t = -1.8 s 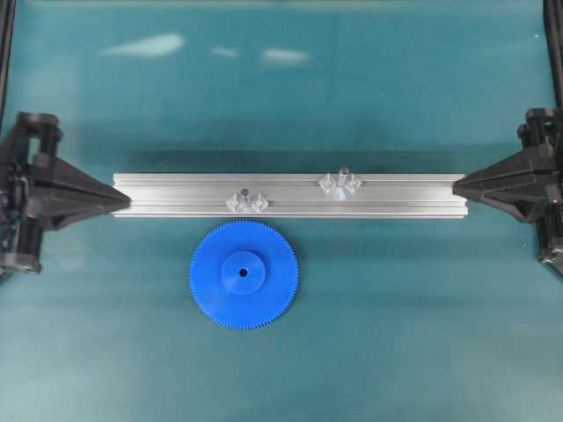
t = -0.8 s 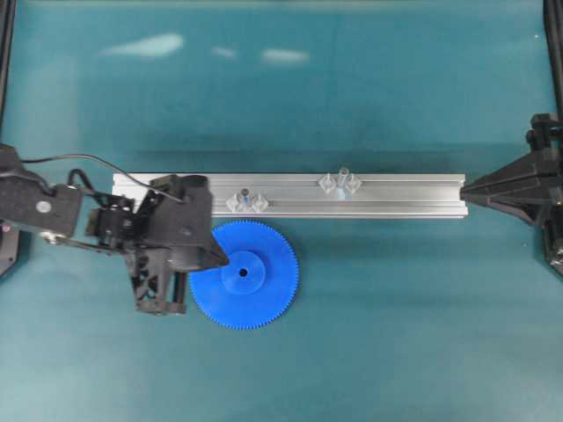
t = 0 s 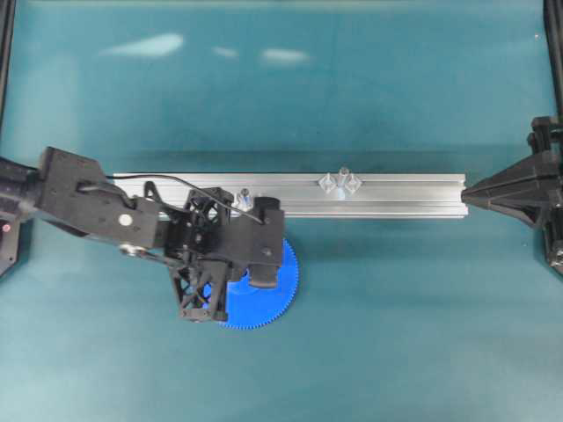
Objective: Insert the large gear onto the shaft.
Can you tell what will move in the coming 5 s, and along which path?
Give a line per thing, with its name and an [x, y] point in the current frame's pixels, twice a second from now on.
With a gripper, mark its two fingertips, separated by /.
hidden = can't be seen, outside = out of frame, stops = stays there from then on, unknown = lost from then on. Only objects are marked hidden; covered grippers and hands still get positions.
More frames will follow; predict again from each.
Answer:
left gripper: [238, 244]/[236, 278] [240, 241]/[237, 285] [243, 238]/[238, 291] [245, 238]/[239, 295] [247, 239]/[239, 298] [246, 240]/[239, 300] [246, 242]/[238, 301] [247, 243]/[239, 301] [248, 245]/[239, 299] [247, 248]/[240, 296] [247, 251]/[240, 295]

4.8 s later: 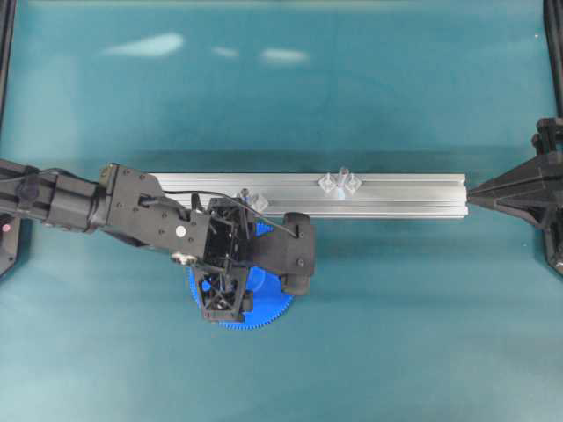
large blue gear: [244, 274] [244, 274] [244, 274] [250, 272] [270, 253] [293, 216] [313, 197] [331, 180] [339, 174] [347, 167] [350, 168]
left gripper: [247, 251]/[240, 295] [246, 251]/[240, 295] [247, 251]/[240, 294] [253, 249]/[247, 293] [272, 229]/[266, 274] [296, 190]/[290, 237] [316, 170]/[312, 217] [334, 153]/[331, 200] [341, 147]/[339, 194] [348, 141]/[347, 187] [351, 141]/[351, 187]

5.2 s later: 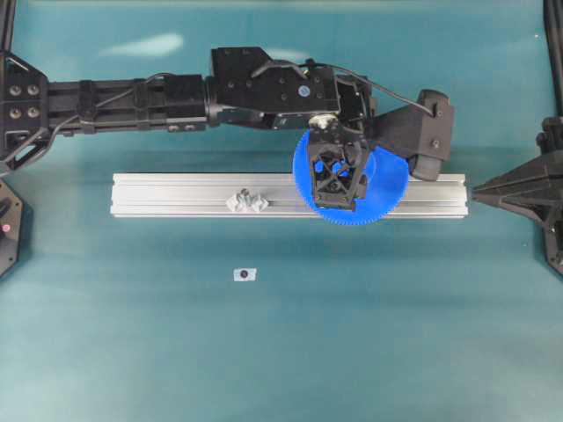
large blue gear: [351, 168] [347, 171] [347, 172] [346, 171] [346, 170] [345, 169] [344, 172] [343, 176] stops
left gripper: [353, 142]/[353, 187] [349, 144]/[349, 190] [348, 146]/[348, 192] [348, 145]/[348, 191] [347, 144]/[347, 190] [346, 143]/[347, 188] [345, 145]/[346, 190] [344, 148]/[345, 193] [343, 151]/[345, 196] [344, 150]/[346, 201] [345, 147]/[347, 204]

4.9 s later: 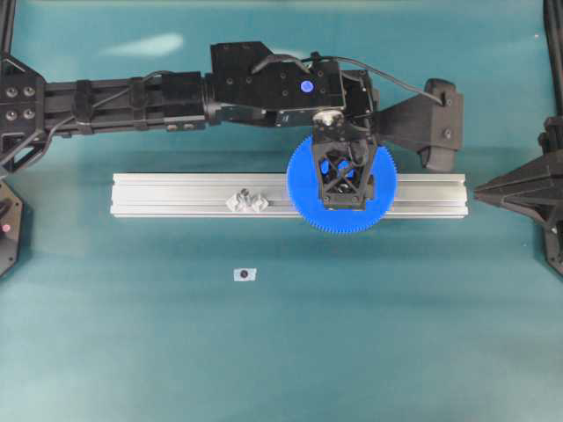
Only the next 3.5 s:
left gripper: [345, 147]/[347, 203] [338, 149]/[340, 207] [315, 150]/[318, 205] [294, 145]/[299, 199] [291, 143]/[295, 198] [295, 142]/[301, 197] [299, 141]/[305, 196] [300, 140]/[306, 194]

